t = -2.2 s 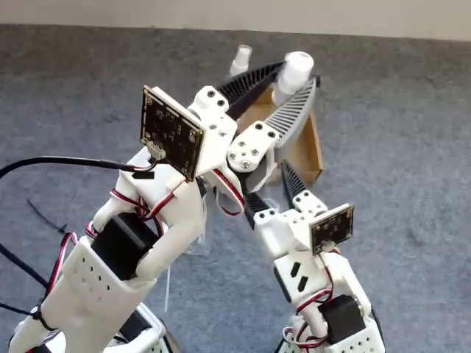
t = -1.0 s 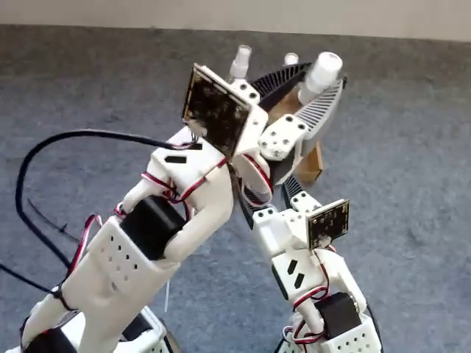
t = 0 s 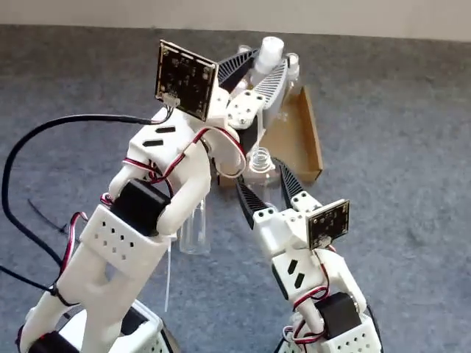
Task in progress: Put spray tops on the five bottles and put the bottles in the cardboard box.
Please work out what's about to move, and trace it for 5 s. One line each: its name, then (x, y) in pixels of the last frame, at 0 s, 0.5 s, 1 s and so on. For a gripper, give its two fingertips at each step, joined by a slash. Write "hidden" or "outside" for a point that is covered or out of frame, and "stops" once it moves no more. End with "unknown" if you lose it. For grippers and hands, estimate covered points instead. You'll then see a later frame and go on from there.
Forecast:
white spray top: (266, 67) (255, 118) (255, 157) (259, 156) (265, 155) (269, 141) (245, 110) (212, 94) (209, 109) (230, 112) (273, 96)
clear plastic bottle: (263, 185) (262, 186) (262, 188) (263, 188) (268, 187) (273, 176) (250, 150) (217, 136) (213, 150) (230, 149) (266, 129)
left gripper: (260, 49)/(286, 59) (247, 103)/(273, 113) (245, 141)/(274, 155) (243, 129)/(274, 146) (235, 109)/(264, 126) (199, 125)/(229, 137) (160, 166)/(193, 171) (169, 177)/(210, 190) (186, 174)/(222, 198) stops
right gripper: (238, 180)/(274, 158) (238, 182)/(274, 162) (238, 185)/(274, 165) (238, 185)/(275, 164) (245, 179)/(280, 163) (250, 163)/(286, 153) (227, 142)/(265, 132) (196, 131)/(234, 122) (189, 141)/(228, 135) (208, 137)/(246, 133) (248, 113)/(285, 113)

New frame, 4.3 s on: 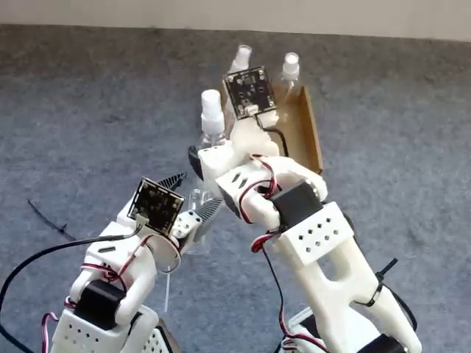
white spray top: (213, 118) (256, 102) (299, 87) (304, 90) (302, 92) (296, 92) (295, 92) (294, 94) (297, 94) (297, 94) (299, 100)
clear plastic bottle: (215, 157) (252, 137) (288, 118) (293, 120) (292, 121) (290, 121) (290, 121) (289, 123) (290, 124) (290, 124) (291, 128)
right gripper: (191, 147)/(230, 141) (232, 123)/(270, 121) (273, 99)/(309, 100) (280, 101)/(313, 103) (278, 102)/(312, 104) (275, 103)/(309, 104) (274, 103)/(309, 104) (273, 104)/(308, 105) (276, 104)/(310, 106) (277, 105)/(313, 106) (278, 109)/(316, 110)

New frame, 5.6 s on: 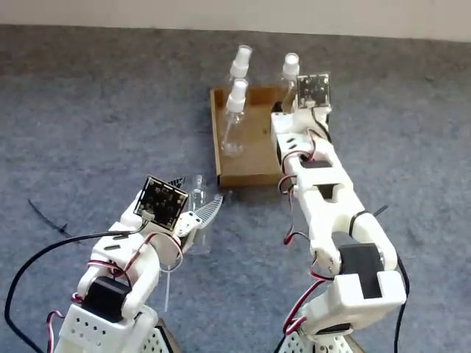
clear plastic bottle: (195, 220) (195, 220) (195, 220) (195, 220) (195, 220) (202, 219) (236, 216) (310, 211) (380, 207) (395, 204) (396, 204)
left gripper: (185, 178)/(222, 196) (183, 178)/(222, 195) (183, 178)/(222, 195) (112, 165)/(159, 163) (22, 173)/(61, 174) (13, 185)/(50, 184) (33, 189)/(71, 187) (71, 198)/(109, 195) (126, 211)/(163, 208) (146, 216)/(177, 216) (156, 223)/(176, 224)
right gripper: (277, 102)/(316, 102) (280, 82)/(319, 82) (286, 75)/(325, 76) (225, 153)/(261, 143) (178, 212)/(213, 198) (185, 219)/(219, 207) (218, 213)/(248, 202) (292, 206)/(322, 201) (363, 208)/(393, 212) (379, 206)/(409, 212) (380, 205)/(409, 212)

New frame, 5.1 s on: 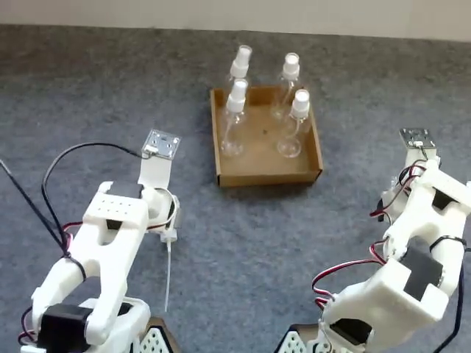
white spray top: (169, 240) (165, 236) (162, 231) (159, 228) (159, 229) (159, 230) (160, 230) (160, 229) (160, 229) (160, 229) (150, 196)
left gripper: (158, 224)/(175, 225) (157, 219)/(174, 221) (156, 213)/(174, 217) (155, 209)/(173, 214) (155, 210)/(173, 215) (155, 211)/(173, 216) (156, 211)/(174, 216) (157, 210)/(174, 215) (157, 210)/(174, 215) (157, 210)/(174, 215) (145, 177)/(165, 181)
right gripper: (380, 205)/(409, 212) (383, 200)/(412, 207) (386, 195)/(415, 202) (388, 190)/(417, 198) (388, 189)/(416, 197) (387, 188)/(415, 196) (386, 190)/(413, 198) (380, 197)/(410, 204) (378, 199)/(408, 207) (382, 185)/(414, 191) (353, 166)/(386, 166)

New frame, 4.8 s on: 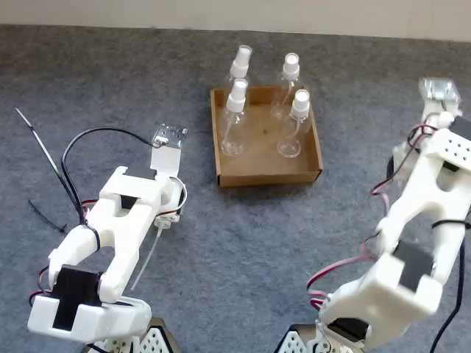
white spray top: (160, 229) (135, 146) (144, 84) (192, 67) (244, 78) (245, 114) (242, 146) (246, 164) (245, 165) (249, 165) (264, 157)
clear plastic bottle: hidden hidden (246, 190) (236, 199) (238, 202) (248, 196) (253, 193) (253, 193) (253, 193) (253, 194) (270, 188)
left gripper: (157, 210)/(174, 215) (128, 127)/(151, 130) (134, 62)/(167, 67) (180, 43)/(218, 50) (235, 56)/(268, 65) (237, 93)/(265, 102) (229, 118)/(258, 129) (223, 121)/(257, 137) (208, 124)/(231, 133) (222, 129)/(239, 138) (185, 136)/(200, 142)
right gripper: (391, 163)/(422, 168) (297, 169)/(331, 163) (222, 186)/(257, 169) (211, 193)/(241, 173) (213, 196)/(243, 173) (224, 194)/(252, 169) (232, 192)/(259, 166) (231, 188)/(260, 166) (229, 182)/(260, 166) (230, 183)/(261, 165) (246, 173)/(280, 158)

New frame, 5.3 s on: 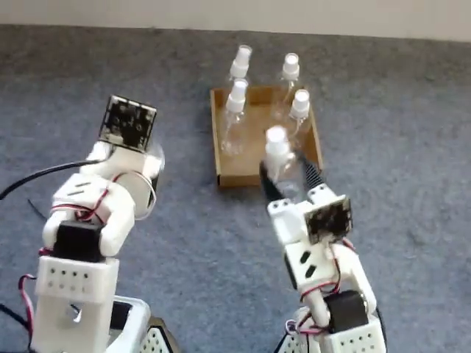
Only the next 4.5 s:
white spray top: (277, 150) (293, 135) (305, 122) (302, 117) (301, 110) (302, 108) (300, 113) (297, 119) stops
clear plastic bottle: (286, 182) (297, 166) (305, 153) (302, 147) (300, 139) (299, 138) (298, 143) (296, 148) stops
left gripper: (142, 141)/(158, 144) (146, 160)/(161, 163) (149, 176)/(165, 179) stops
right gripper: (262, 163)/(299, 152) (276, 145)/(311, 137) (287, 131)/(320, 125) (284, 126)/(317, 122) (284, 119)/(316, 116) (283, 117)/(315, 115) (282, 124)/(312, 122) (280, 129)/(311, 126) (281, 129)/(312, 126) (284, 129)/(315, 126)

